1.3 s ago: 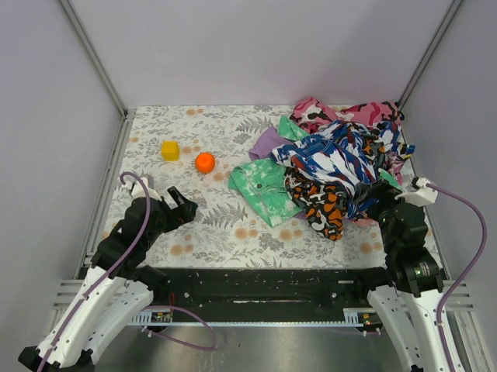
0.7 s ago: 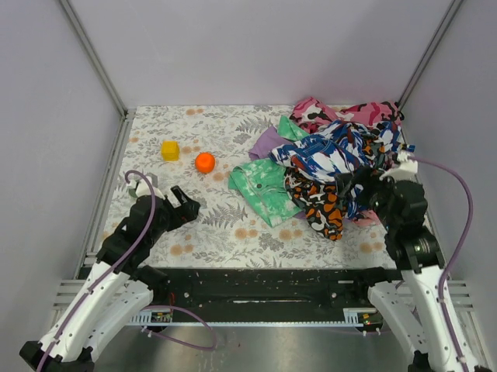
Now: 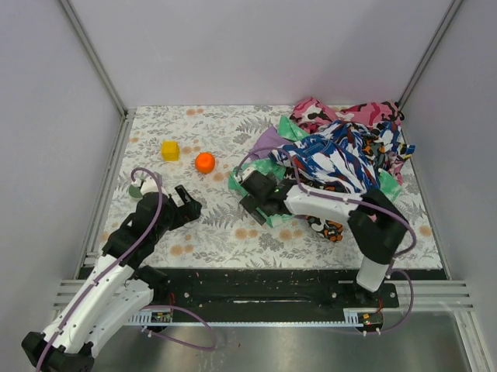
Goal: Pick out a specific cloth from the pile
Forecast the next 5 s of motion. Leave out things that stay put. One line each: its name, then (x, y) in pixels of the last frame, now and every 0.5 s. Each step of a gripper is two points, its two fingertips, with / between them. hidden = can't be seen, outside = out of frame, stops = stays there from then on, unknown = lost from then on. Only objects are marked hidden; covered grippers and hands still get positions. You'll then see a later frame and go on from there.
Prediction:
purple garment: (304, 175) (304, 174) (312, 177) (318, 179) (318, 179) (318, 179) (319, 179) (319, 175) (249, 144) (158, 170) (198, 188)
green tie-dye cloth: (280, 180) (280, 168) (323, 140) (353, 120) (350, 119) (349, 120) (350, 120) (350, 121) (346, 124) (341, 128) (342, 133)
blue and white patterned cloth: (340, 157) (343, 155) (384, 152) (417, 151) (419, 151) (419, 150) (419, 150) (419, 150) (417, 148) (414, 146) (406, 141)
orange and black camouflage cloth: (324, 199) (323, 205) (353, 183) (376, 166) (378, 167) (379, 170) (379, 170) (379, 170) (378, 171) (378, 174) (380, 178)
light pink patterned cloth: hidden hidden hidden (376, 200) (377, 201) (378, 204) (378, 204) (378, 204) (374, 206) (373, 210) (376, 211)
left gripper: (179, 186)/(200, 205) (178, 187)/(199, 207) (183, 178)/(202, 200) (207, 163)/(225, 188) (306, 155)/(314, 187) (324, 170)/(321, 197) (325, 163)/(322, 186) (316, 155)/(312, 174) (220, 104)/(216, 115) (182, 84)/(180, 92) (236, 95)/(233, 100)
right gripper: (242, 202)/(262, 223) (256, 190)/(267, 200) (327, 158)/(333, 164) (373, 137)/(377, 142) (374, 136)/(379, 142) (374, 137)/(378, 143) (374, 137)/(378, 143) (373, 137)/(378, 143) (372, 138)/(377, 144) (371, 141)/(377, 147) (377, 139)/(388, 151)

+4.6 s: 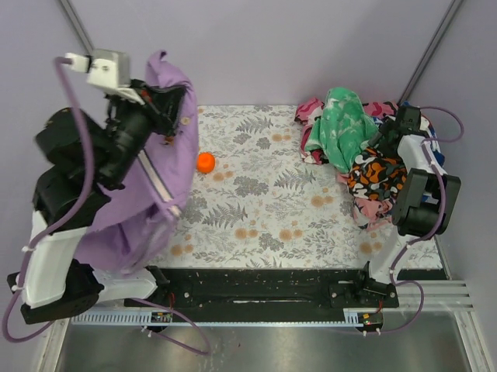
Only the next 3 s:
purple garment: (144, 182) (213, 190) (275, 176) (281, 182) (249, 203) (242, 208) (240, 208)
blue and white patterned cloth: (413, 146) (404, 140) stops
left gripper: (185, 87)/(182, 95) (251, 97)/(248, 102) (341, 70)/(339, 74) (315, 84)/(313, 88) (243, 162)/(241, 167) (247, 188)/(244, 216) (199, 191)/(216, 212)
right gripper: (371, 141)/(377, 147) (378, 138)/(391, 153) (380, 137)/(393, 155) (375, 144)/(390, 159) (365, 145)/(381, 160) (367, 150)/(383, 168) (357, 173)/(369, 193)

